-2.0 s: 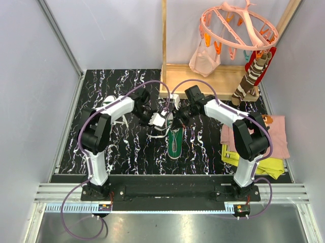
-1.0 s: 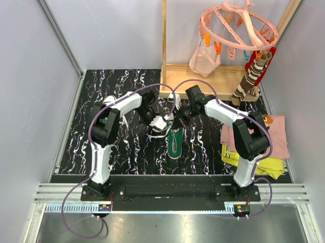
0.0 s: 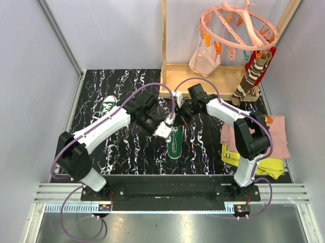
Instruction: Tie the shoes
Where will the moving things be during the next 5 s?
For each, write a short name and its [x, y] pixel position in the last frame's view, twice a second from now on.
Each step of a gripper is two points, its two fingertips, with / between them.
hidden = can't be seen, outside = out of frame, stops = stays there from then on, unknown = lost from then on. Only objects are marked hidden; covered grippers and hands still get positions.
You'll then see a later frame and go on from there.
white shoelace: [172, 130] [174, 133] [175, 135] stops
left gripper: [165, 138]/[166, 137] [167, 135]/[169, 132] [159, 127]/[162, 123] [163, 126]/[166, 122] [166, 128]/[168, 125] [168, 128]/[170, 126] stops
right gripper: [173, 126]/[174, 128] [172, 126]/[174, 128] [172, 126]/[174, 128] [172, 126]/[174, 127] [172, 126]/[173, 127] [172, 126]/[173, 127] [171, 127]/[173, 129] [172, 130]/[175, 132] [176, 134]/[180, 136] [176, 135]/[179, 136] [175, 135]/[177, 137]

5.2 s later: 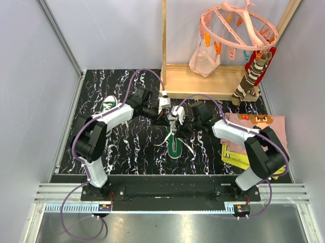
right gripper: [175, 135]/[177, 137] [175, 132]/[176, 134] [175, 129]/[176, 131] [175, 128]/[176, 130] [176, 129]/[178, 130] [177, 129]/[178, 130] [175, 129]/[176, 130] [173, 129]/[175, 130] stops

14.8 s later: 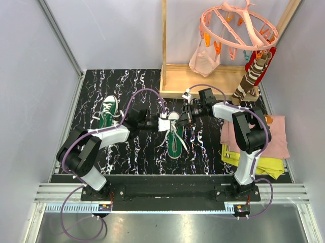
left gripper: [169, 128]/[170, 126] [167, 129]/[168, 127] [165, 131]/[166, 130] [165, 132]/[166, 131] [165, 133]/[166, 131] [165, 133]/[166, 131] [165, 133]/[166, 131] [165, 133]/[166, 131] [165, 130]/[166, 128] [163, 128]/[164, 127] [160, 126]/[161, 124]
right gripper: [175, 125]/[176, 127] [178, 124]/[180, 126] [181, 126]/[184, 128] [179, 125]/[183, 127] [170, 120]/[175, 121] [168, 122]/[173, 123] [170, 123]/[174, 124] [171, 123]/[172, 124] [177, 127]/[179, 128] [181, 129]/[183, 130] [186, 130]/[187, 131]

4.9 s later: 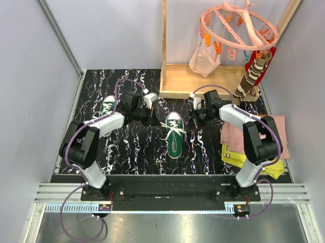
left gripper: [160, 126]/[161, 124] [158, 126]/[159, 125] [157, 127]/[158, 125] [156, 127]/[157, 126] [154, 129]/[157, 128] [156, 136]/[161, 134] [165, 145]/[170, 143] [168, 143]/[171, 141] [174, 136]/[176, 135] [172, 129]/[175, 127] [153, 116]/[158, 112]
right gripper: [185, 130]/[186, 131] [189, 132]/[191, 133] [190, 132]/[192, 133] [191, 132]/[192, 133] [190, 129]/[194, 130] [190, 127]/[195, 128] [190, 130]/[196, 131] [190, 130]/[196, 131] [191, 130]/[196, 131] [191, 130]/[197, 131] [193, 129]/[199, 131]

